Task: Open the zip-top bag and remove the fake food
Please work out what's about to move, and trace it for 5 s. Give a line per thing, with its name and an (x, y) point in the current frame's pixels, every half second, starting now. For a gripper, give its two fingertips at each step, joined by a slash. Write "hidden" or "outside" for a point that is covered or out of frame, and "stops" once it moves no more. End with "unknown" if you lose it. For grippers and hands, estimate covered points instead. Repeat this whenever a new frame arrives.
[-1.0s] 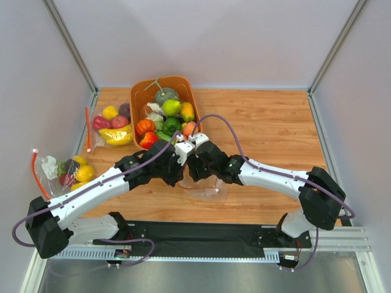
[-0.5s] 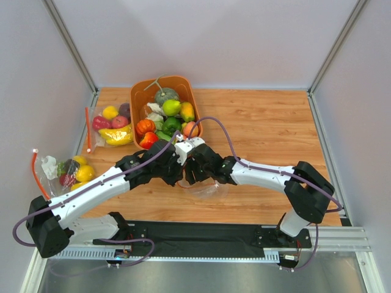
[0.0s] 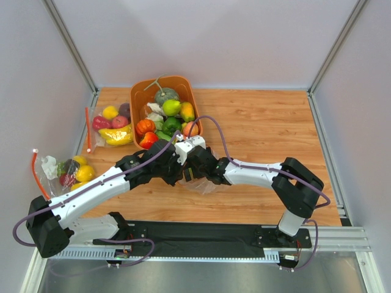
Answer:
clear zip-top bag with orange zipper: (202, 171) (200, 169) (201, 167) (205, 168) (212, 172) (207, 173) (208, 174) (208, 178) stops
round bumpy green fake fruit: hidden hidden hidden (197, 169) (197, 172) (193, 178) (190, 177) (205, 165) (228, 134) (196, 113) (171, 97)
robot's right gripper: (186, 172)/(203, 166) (184, 165)/(200, 161) (188, 163)/(201, 160) (189, 170)/(202, 165) (189, 169)/(201, 164) (185, 178)/(193, 174) (184, 178)/(188, 173) (198, 169)/(202, 161) (224, 127)/(232, 123) (193, 94)/(204, 92) (164, 98)/(174, 94)

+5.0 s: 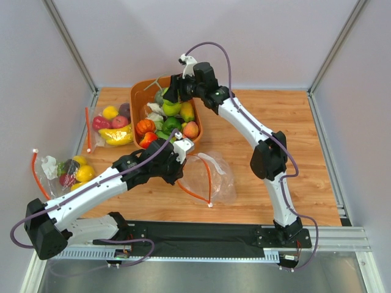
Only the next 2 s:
clear zip-top bag with orange zipper: (208, 178) (208, 179) (208, 179) (205, 183) (196, 188)
round bumpy green fake fruit: (171, 96) (165, 107) (159, 117) stops
robot's left gripper: (183, 175)/(183, 175) (183, 175)/(183, 175) (183, 175)/(183, 175) (171, 166)/(184, 178) (141, 155)/(160, 165)
robot's right gripper: (165, 96)/(176, 92) (156, 104)/(170, 98) (164, 105)/(180, 98) (208, 112)/(230, 105) (249, 138)/(274, 135)

